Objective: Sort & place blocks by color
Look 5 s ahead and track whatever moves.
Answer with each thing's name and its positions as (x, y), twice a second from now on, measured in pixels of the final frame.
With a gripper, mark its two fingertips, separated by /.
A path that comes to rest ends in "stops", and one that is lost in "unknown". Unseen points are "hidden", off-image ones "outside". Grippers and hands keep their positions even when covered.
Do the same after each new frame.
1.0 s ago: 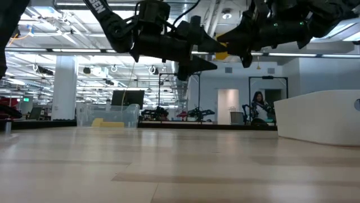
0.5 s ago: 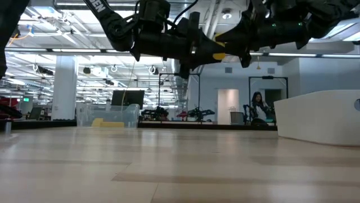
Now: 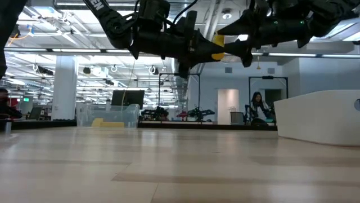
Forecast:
yellow block: (218, 47) (173, 66) (130, 86) (113, 104) (118, 120) (117, 121) stops
robot's left gripper: (220, 58)/(222, 54) (180, 62)/(182, 60) (127, 91)/(130, 90) (106, 107)/(111, 107) (115, 96)/(125, 93) (130, 50)/(133, 45) (121, 31)/(121, 29) (111, 33)/(111, 33) (100, 41)/(100, 41) (96, 45)/(96, 45) (88, 36)/(88, 36)
robot's right gripper: (218, 33)/(217, 47) (236, 24)/(234, 41) (242, 20)/(238, 38) (242, 21)/(238, 39) (249, 16)/(244, 32) (277, 3)/(268, 20) (286, 8)/(275, 24) (285, 32)/(276, 44) (282, 47)/(278, 51) (281, 54)/(280, 55) (281, 54)/(280, 55)

